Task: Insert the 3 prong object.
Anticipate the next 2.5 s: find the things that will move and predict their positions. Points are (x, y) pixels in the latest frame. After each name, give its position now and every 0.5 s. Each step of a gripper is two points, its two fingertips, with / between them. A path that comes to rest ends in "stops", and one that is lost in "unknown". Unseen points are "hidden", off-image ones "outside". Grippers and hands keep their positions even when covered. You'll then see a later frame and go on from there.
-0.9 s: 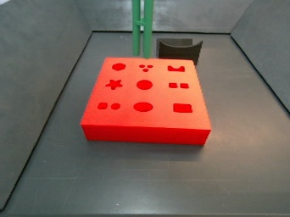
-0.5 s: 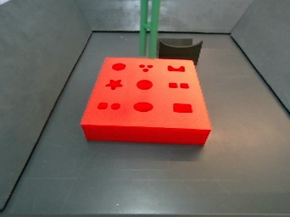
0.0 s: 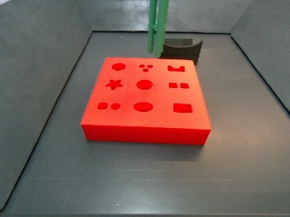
green three-prong peg: (159, 17) (156, 20) (153, 22) (150, 28) (149, 34) (148, 35)
robot gripper: outside outside outside (141, 5)/(160, 10) (139, 15)/(158, 20) (138, 17)/(157, 23)

